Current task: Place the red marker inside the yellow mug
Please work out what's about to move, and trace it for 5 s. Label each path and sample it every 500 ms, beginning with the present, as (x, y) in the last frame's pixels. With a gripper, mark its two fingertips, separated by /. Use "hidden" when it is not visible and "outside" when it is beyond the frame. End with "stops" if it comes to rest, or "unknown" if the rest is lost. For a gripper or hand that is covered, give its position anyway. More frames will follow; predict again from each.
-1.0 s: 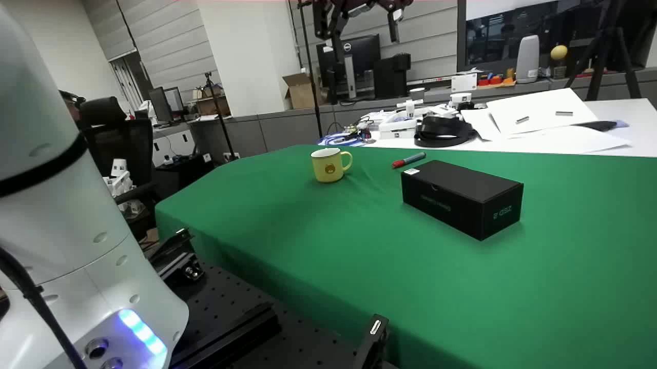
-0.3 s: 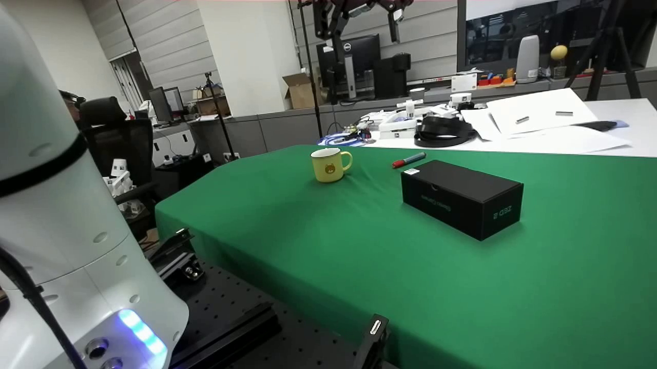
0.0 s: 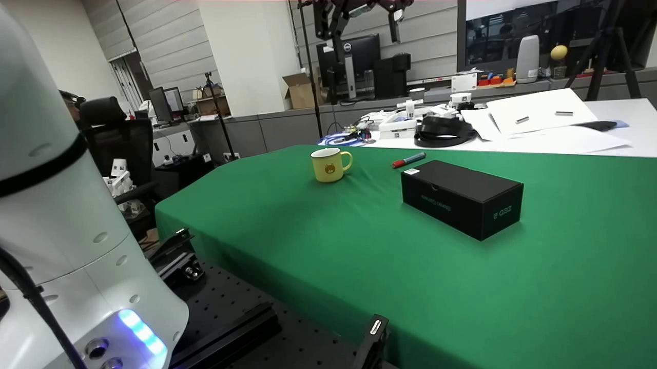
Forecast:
gripper: (395, 42)/(345, 61) (429, 43)/(379, 62) (473, 54)/(427, 67) (464, 71)/(432, 73) (441, 94)/(416, 94) (436, 103)/(413, 101) (437, 103)/(413, 102) (433, 117)/(410, 115) (424, 137)/(402, 133) (419, 150)/(398, 145) (417, 159)/(396, 153)

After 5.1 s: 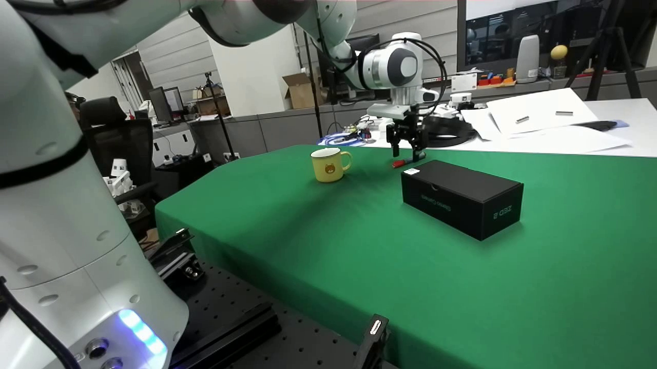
red-capped marker: (409, 160) (408, 161) (402, 156) (390, 148) (375, 141) (361, 135) (346, 131) (334, 125) (327, 125) (324, 139) (322, 152)
gripper: (415, 161)/(397, 156) (411, 163)/(404, 161) (402, 161)/(398, 160) (391, 150)/(387, 149) (375, 144)/(371, 143) (358, 137)/(355, 136) (345, 134)/(342, 133) (334, 128)/(331, 127) (319, 120)/(317, 119) (315, 126)/(312, 124) (314, 140)/(311, 138)

